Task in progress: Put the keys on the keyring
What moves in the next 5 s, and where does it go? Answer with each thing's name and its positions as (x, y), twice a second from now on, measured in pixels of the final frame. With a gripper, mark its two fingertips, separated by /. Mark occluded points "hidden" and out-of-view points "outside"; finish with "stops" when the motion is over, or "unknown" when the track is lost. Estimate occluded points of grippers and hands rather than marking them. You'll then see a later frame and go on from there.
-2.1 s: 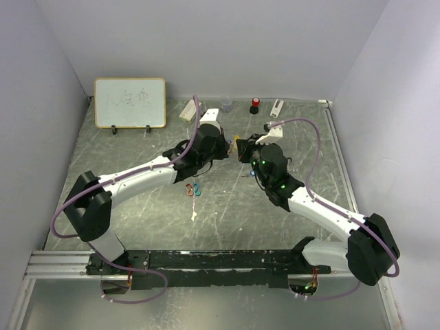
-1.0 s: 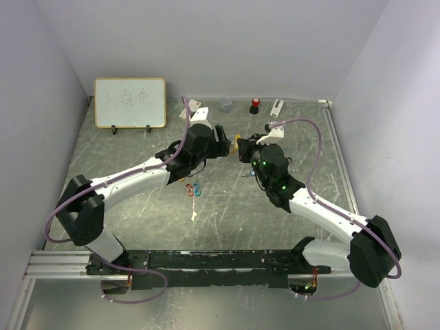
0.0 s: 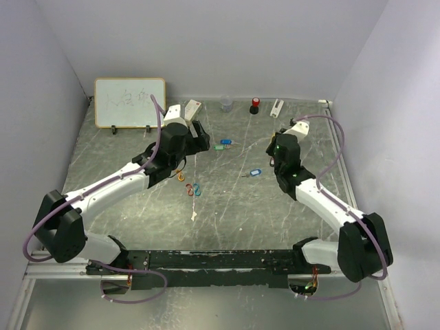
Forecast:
key with yellow tag: (273, 139) hidden (264, 150) stops
robot's left gripper: (188, 140)/(208, 136) (185, 140)/(205, 136) (183, 140)/(202, 136) (186, 144)/(204, 141) (198, 147)/(215, 147) (216, 147)/(230, 153) (218, 142)/(229, 149) (220, 141)/(229, 148) (221, 145)/(229, 151) (223, 145)/(230, 149) (226, 146)/(228, 148)
robot's right gripper: (274, 137)/(275, 138) (273, 146)/(274, 146) (267, 136)/(272, 138) (262, 136)/(277, 139) (257, 140)/(272, 142) (260, 136)/(275, 138) (264, 135)/(279, 137) (265, 136)/(280, 137) stops

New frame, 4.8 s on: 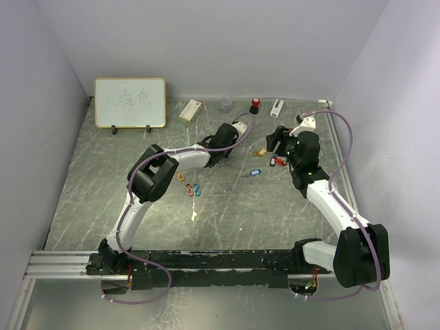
key with green tag: hidden hidden hidden hidden hidden (236, 142) (237, 144) (239, 145) (241, 146) (241, 147) (238, 151)
robot's left gripper: (225, 145)/(229, 149) (226, 147)/(226, 147) (223, 150)/(223, 150) (226, 137)/(226, 137) (233, 142)/(233, 142) (235, 137)/(235, 137) (239, 141)/(239, 141) (241, 143)/(241, 143) (240, 143)/(240, 143) (224, 138)/(231, 139) (207, 146)/(216, 147)
robot's right gripper: (268, 136)/(283, 138) (268, 137)/(283, 139) (264, 139)/(278, 140) (251, 142)/(262, 142) (244, 142)/(253, 140) (235, 146)/(244, 142) (233, 148)/(242, 144) (237, 148)/(242, 145) (240, 145)/(241, 145) (240, 146)/(241, 146) (237, 145)/(237, 144)

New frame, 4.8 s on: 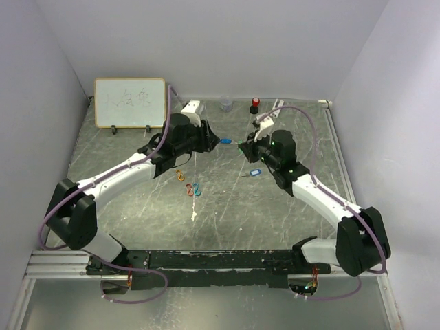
key with green tag: (241, 148) (234, 159) (227, 166) (225, 167) (225, 167) (225, 167) (225, 167) (225, 167) (222, 167) (219, 163) (216, 162)
orange carabiner clip: (180, 175) (180, 175) hidden hidden hidden hidden hidden hidden (203, 167) (206, 163) (207, 160)
robot's left gripper: (212, 139)/(220, 141) (193, 160)/(202, 161) (180, 170)/(191, 170) (176, 178)/(187, 177) (175, 178)/(186, 176) (176, 175)/(185, 173) (180, 172)/(180, 172) (183, 167)/(183, 167) (204, 159)/(204, 159) (205, 159)/(205, 159) (208, 156)/(208, 156)
robot's right gripper: (239, 145)/(240, 144) (231, 153)/(231, 153) (221, 163)/(222, 163) (221, 163)/(222, 163) (221, 162)/(222, 162) (222, 162)/(222, 162) (222, 162)/(222, 162) (222, 162)/(223, 162) (218, 164)/(219, 163) (216, 157)/(217, 156) (215, 157)/(216, 157)

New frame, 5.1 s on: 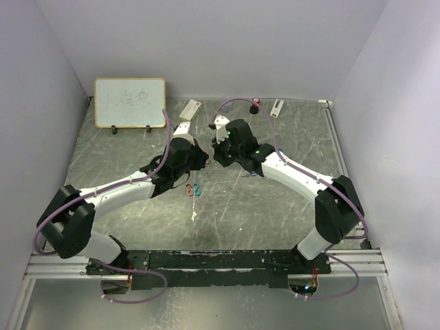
orange carabiner clip: (208, 159) (208, 159) (208, 159) (208, 159) (208, 159) (207, 158) (206, 157) (205, 155) (206, 157) (213, 164) (217, 164)
robot's left gripper: (208, 156)/(208, 156) (208, 156)/(208, 156) (208, 156)/(208, 156) (208, 155)/(208, 155) (208, 155)/(208, 155) (207, 154)/(207, 154) (206, 153)/(206, 153) (204, 151)/(204, 151) (203, 151)/(203, 151) (193, 150)/(205, 148) (182, 153)/(198, 149)

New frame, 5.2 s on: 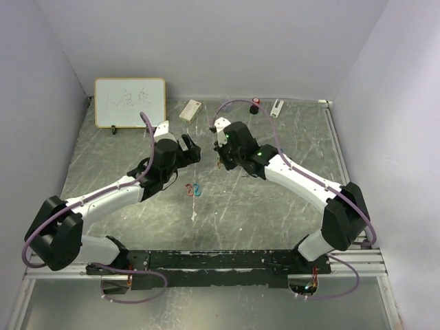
key with green tag: (221, 160) hidden hidden hidden (275, 171) stops
orange carabiner clip: (219, 164) hidden hidden hidden (273, 164) (273, 164) hidden hidden hidden hidden hidden
robot's left gripper: (179, 153)/(199, 148) (180, 154)/(199, 149) (184, 158)/(203, 154) stops
robot's right gripper: (222, 159)/(223, 159) (261, 153)/(262, 153) (272, 156)/(273, 156) (271, 158)/(273, 158) (269, 155)/(279, 156) (261, 156)/(273, 157) (247, 165)/(259, 163) (247, 165)/(257, 165) (246, 169)/(254, 169) (246, 171)/(254, 172) (247, 173)/(254, 174)

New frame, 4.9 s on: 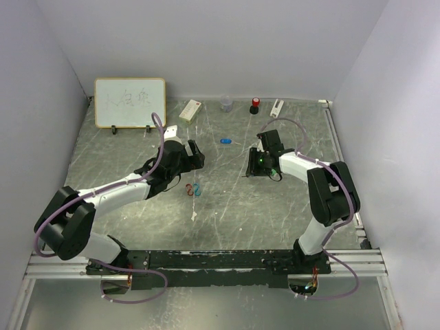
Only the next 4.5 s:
key with blue and white tag: (253, 173) (253, 173) (249, 173) (245, 172) (245, 172) (245, 171) (245, 171) (245, 171) (241, 171) (231, 171)
robot's right gripper: (247, 173)/(254, 174) (248, 173)/(251, 173) (240, 172)/(244, 172) (233, 169)/(237, 169) (233, 166)/(244, 165) (232, 158)/(242, 157) (239, 162)/(249, 162) (245, 166)/(255, 167) (235, 169)/(244, 170) (223, 166)/(231, 167)

